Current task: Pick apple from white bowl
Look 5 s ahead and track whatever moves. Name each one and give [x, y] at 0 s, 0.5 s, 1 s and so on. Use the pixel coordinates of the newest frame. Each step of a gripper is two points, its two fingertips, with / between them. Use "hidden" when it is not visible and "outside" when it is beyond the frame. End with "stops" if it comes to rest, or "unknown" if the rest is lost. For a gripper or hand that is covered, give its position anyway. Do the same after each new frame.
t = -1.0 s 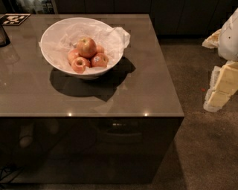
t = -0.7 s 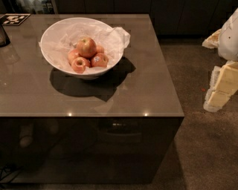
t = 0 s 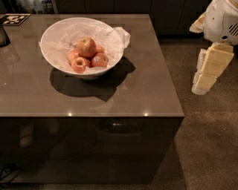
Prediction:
robot gripper: [199, 92]/[191, 30] [179, 75]/[172, 13] [158, 53]/[154, 0] [148, 47]/[145, 0] [130, 39]/[128, 0] [116, 34]/[113, 0] [108, 37]/[105, 0] [99, 41]/[95, 2] [94, 46]/[89, 7] [91, 49]/[86, 12] [86, 58]/[84, 24]

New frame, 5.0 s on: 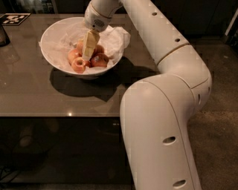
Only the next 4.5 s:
red-yellow apple: [86, 47] [86, 47] [86, 47] [86, 46] [84, 44] [86, 42] [86, 37] [85, 30] [81, 21] [79, 18]
robot gripper: [86, 58]/[84, 24] [86, 61]/[84, 26] [85, 61]/[83, 29] [82, 59]/[82, 34] [81, 55]/[81, 36] [82, 53]/[82, 33] [82, 48]/[82, 28] [81, 40]/[81, 20] [78, 32]/[77, 12] [75, 29]/[74, 9]

